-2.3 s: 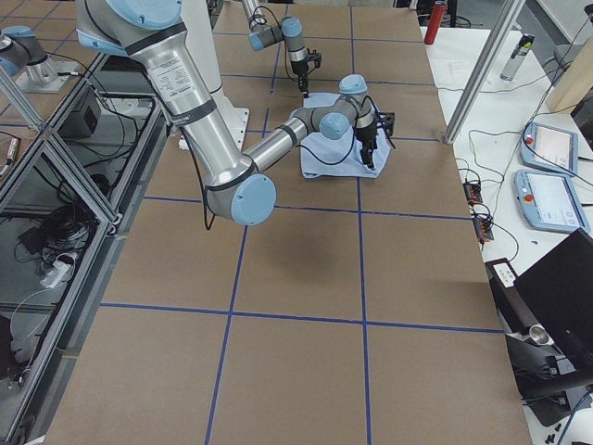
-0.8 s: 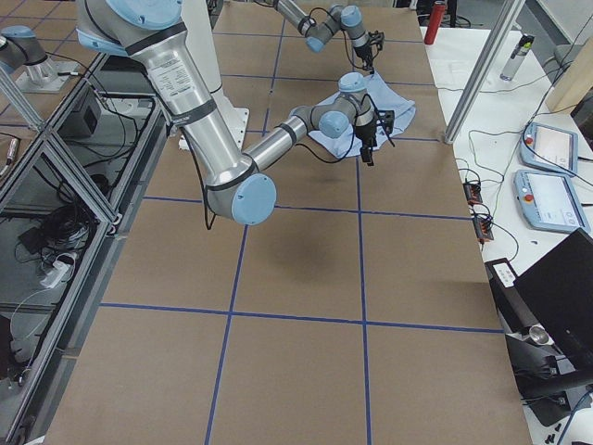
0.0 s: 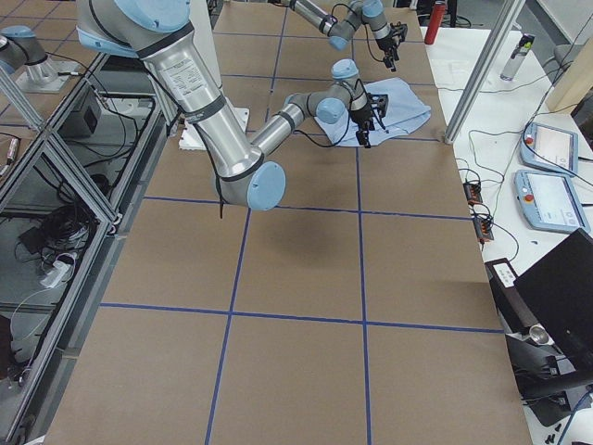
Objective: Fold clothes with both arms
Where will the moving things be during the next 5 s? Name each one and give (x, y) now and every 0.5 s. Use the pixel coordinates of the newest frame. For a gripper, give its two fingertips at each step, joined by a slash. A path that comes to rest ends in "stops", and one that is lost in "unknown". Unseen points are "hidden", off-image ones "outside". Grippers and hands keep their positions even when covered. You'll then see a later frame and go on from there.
light blue shirt: (373, 113) (373, 113) (373, 113) (372, 113) (372, 113) (372, 115) (370, 118) (369, 121) (360, 126) (348, 134) (341, 138)
robot's right gripper: (372, 131)/(368, 148) (373, 130)/(367, 142) (366, 134)/(361, 143) (362, 137)/(357, 146) (360, 139)/(356, 147) (359, 141)/(356, 147) (359, 142)/(359, 142) (358, 145)/(358, 145) (321, 150)/(321, 150) (302, 156)/(302, 156) (301, 139)/(299, 149)

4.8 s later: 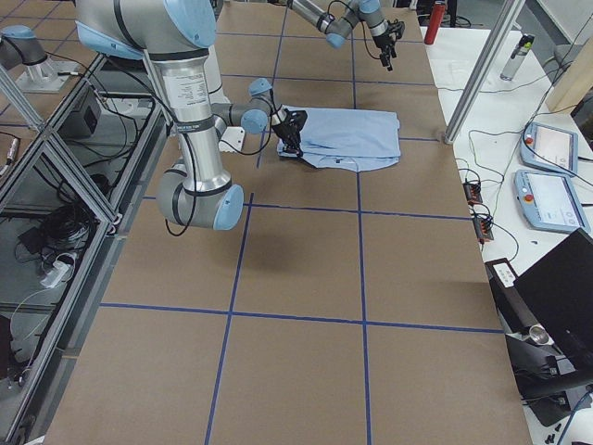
robot's right gripper: (301, 147)/(299, 153) (302, 133)/(300, 146) (303, 136)/(303, 144) (303, 140)/(303, 145) (304, 142)/(304, 143) (306, 142)/(306, 142) (304, 154)/(304, 154) (301, 153)/(301, 159) (322, 137)/(322, 151) (340, 140)/(341, 153) (344, 152)/(345, 160)

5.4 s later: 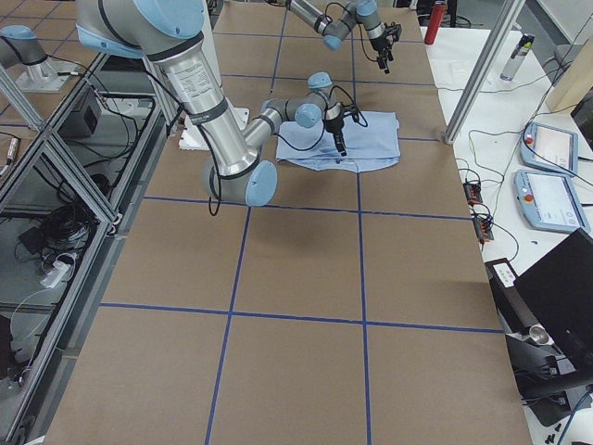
robot's left gripper: (391, 62)/(387, 74) (391, 62)/(387, 74) (391, 63)/(387, 74) (390, 63)/(387, 74) (390, 63)/(387, 74) (390, 64)/(386, 75) (389, 65)/(385, 76) (362, 78)/(359, 85) (318, 89)/(318, 93) (296, 102)/(299, 105) (288, 107)/(290, 110)
robot's right gripper: (343, 149)/(344, 156) (342, 149)/(343, 155) (340, 149)/(341, 154) (340, 151)/(340, 152) (342, 155)/(342, 155) (339, 164)/(339, 164) (342, 154)/(343, 164) (336, 146)/(333, 165) (311, 145)/(302, 165) (307, 144)/(297, 163) (307, 143)/(297, 163)

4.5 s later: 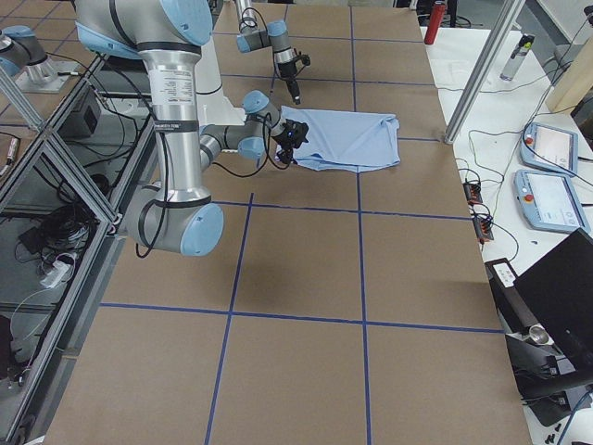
robot's left gripper: (296, 102)/(298, 105) (288, 107)/(290, 110) (286, 109)/(288, 111) stops
robot's right gripper: (307, 144)/(297, 163) (307, 143)/(297, 163) (307, 143)/(297, 163) (307, 143)/(297, 163) (306, 143)/(296, 163) (303, 139)/(293, 154) (295, 144)/(285, 156) (294, 145)/(284, 157) (297, 149)/(287, 160) (297, 151)/(288, 163) (299, 154)/(290, 164)

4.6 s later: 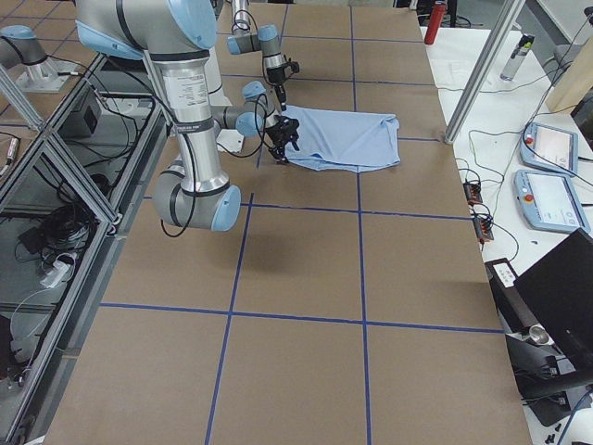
light blue shirt: (338, 139) (338, 139) (338, 139) (336, 138) (322, 131) (309, 125) (297, 119) (299, 124) (310, 127) (325, 128) (334, 129)
robot's left gripper: (284, 112)/(284, 112) (284, 112)/(284, 112) (284, 111)/(284, 112) (283, 110)/(284, 111) (281, 102)/(281, 102) (274, 77)/(275, 77) (267, 62)/(267, 62) (283, 74)/(283, 74) (322, 85)/(322, 85) (357, 95)/(358, 95) (372, 108)/(373, 108)
robot's right gripper: (297, 152)/(288, 163) (299, 153)/(291, 164) (297, 157)/(296, 159) (299, 154)/(299, 154) (301, 141)/(301, 141) (291, 125)/(291, 125) (278, 112)/(277, 112) (294, 118)/(294, 119) (319, 128)/(319, 128) (334, 141)/(334, 141) (343, 151)/(343, 152)

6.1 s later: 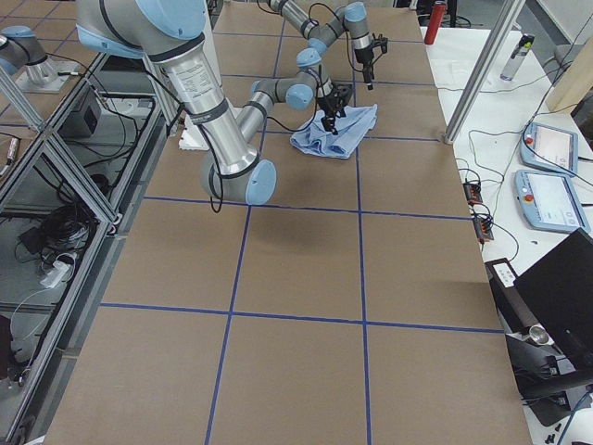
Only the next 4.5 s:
robot's right gripper: (339, 117)/(332, 133) (326, 114)/(321, 127) (324, 119)/(321, 128) (321, 118)/(316, 128) (319, 119)/(311, 128) (317, 121)/(309, 130) (316, 125)/(310, 132) (314, 130)/(314, 130) (328, 129)/(328, 129) (350, 144)/(350, 144)

